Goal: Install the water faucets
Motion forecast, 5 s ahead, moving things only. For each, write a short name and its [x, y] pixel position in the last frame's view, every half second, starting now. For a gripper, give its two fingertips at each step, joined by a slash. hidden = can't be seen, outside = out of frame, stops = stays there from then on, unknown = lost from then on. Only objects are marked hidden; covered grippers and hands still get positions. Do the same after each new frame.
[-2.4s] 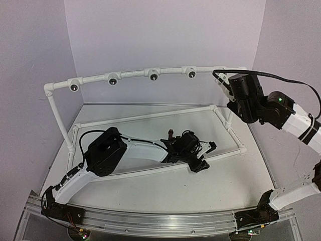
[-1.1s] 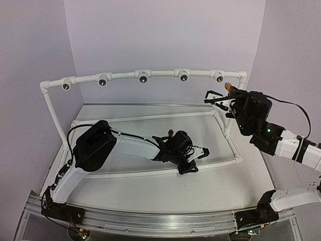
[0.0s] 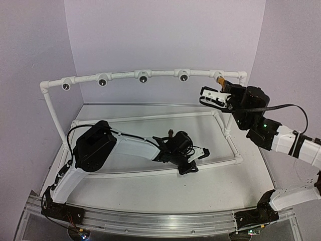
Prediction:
yellow faucet: [227, 86] [227, 86] [226, 85] [225, 83] [224, 84] [224, 84] [224, 83] hidden hidden hidden [220, 84]
right gripper: [224, 87]/[226, 81] [223, 87]/[225, 81] [223, 86]/[224, 80] [221, 85]/[223, 78] [221, 84]/[223, 78] [221, 84]/[223, 78] [221, 83]/[225, 77] [220, 82]/[225, 77] [219, 82]/[224, 77] stops

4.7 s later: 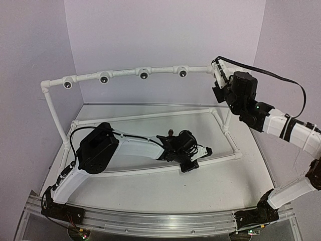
yellow faucet: hidden [220, 84] [219, 83] [218, 82] [217, 82] [216, 82] [215, 81] [214, 81] stops
right gripper: [217, 81]/[224, 78] [216, 80]/[223, 78] [216, 79]/[222, 77] [215, 77]/[222, 76] [215, 76]/[222, 75] [214, 76]/[221, 75] [214, 75]/[221, 75] [213, 75]/[220, 76] [213, 74]/[220, 76] [214, 74]/[219, 78] [216, 74]/[219, 79]

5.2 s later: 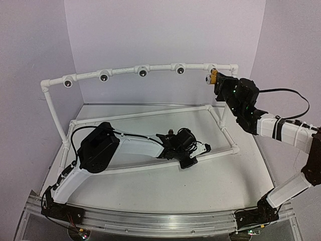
yellow faucet: [214, 78] [213, 77] [212, 77] [213, 79] [214, 83] [217, 86] [216, 86] [215, 85] [216, 85] [218, 85] [201, 142]
right gripper: [217, 73]/[218, 80] [217, 74]/[216, 81] [217, 74]/[214, 81] [218, 75]/[216, 82] [218, 77]/[219, 82] [217, 79]/[223, 80] [217, 79]/[223, 80] [217, 78]/[221, 82] [220, 76]/[222, 85] [224, 74]/[223, 88] [227, 72]/[224, 85]

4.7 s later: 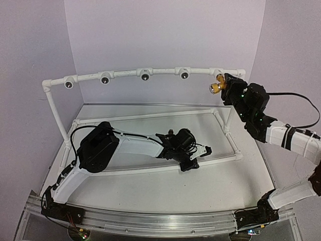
yellow faucet: [218, 85] hidden hidden hidden [172, 152] [169, 149] [166, 140] [163, 130] [161, 122] [159, 123] [158, 136]
left gripper: [199, 167]/[197, 162] [199, 167]/[197, 162] [196, 177]/[193, 168] [176, 168]/[175, 162] [151, 150]/[152, 147] [141, 132]/[141, 127] [146, 134]/[145, 122] [151, 136]/[149, 117] [154, 137]/[153, 117] [153, 138]/[154, 132] [151, 149]/[151, 145]
right gripper: [225, 74]/[224, 88] [221, 75]/[223, 89] [203, 118]/[207, 116] [185, 144]/[188, 136] [171, 157]/[172, 149] [171, 155]/[173, 148] [172, 146]/[174, 140] [173, 138]/[175, 132] [172, 132]/[174, 126] [165, 131]/[169, 127] [155, 135]/[160, 131]

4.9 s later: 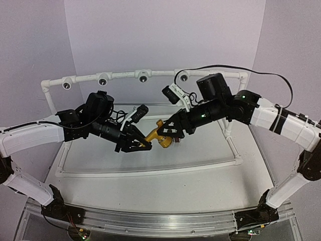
yellow faucet: [157, 135] [159, 140] [176, 145] [211, 122] hidden hidden [230, 95] [228, 93] [226, 90] [224, 89] [223, 87]
left gripper: [151, 148]/[151, 144] [151, 152]/[151, 147] [148, 150]/[145, 140] [171, 163]/[165, 149] [196, 174]/[190, 164] [204, 175]/[200, 169] [203, 173]/[200, 167] stops
right gripper: [157, 133]/[163, 128] [148, 143]/[152, 138] [168, 145]/[172, 140] [206, 122]/[210, 118] [224, 107]/[229, 102] [226, 103]/[231, 98] [225, 96]/[229, 90] [223, 94]/[227, 88] [221, 92]/[225, 86] [219, 90]/[223, 84] [218, 88]/[222, 82]

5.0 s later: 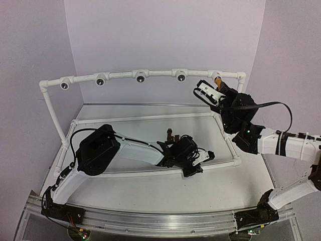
yellow faucet: [223, 87] hidden hidden hidden hidden [221, 85] [220, 84] [218, 84] stops
left gripper: [203, 171]/[200, 166] [205, 169]/[202, 164] [207, 168]/[205, 162] [207, 167]/[204, 161] [205, 167]/[203, 161] [205, 166]/[202, 161] stops
right gripper: [218, 88]/[222, 82] [219, 88]/[224, 83] [220, 88]/[226, 83] [219, 87]/[226, 83] [218, 86]/[224, 82] [217, 83]/[224, 81] [217, 82]/[224, 81] [215, 81]/[222, 80] stops

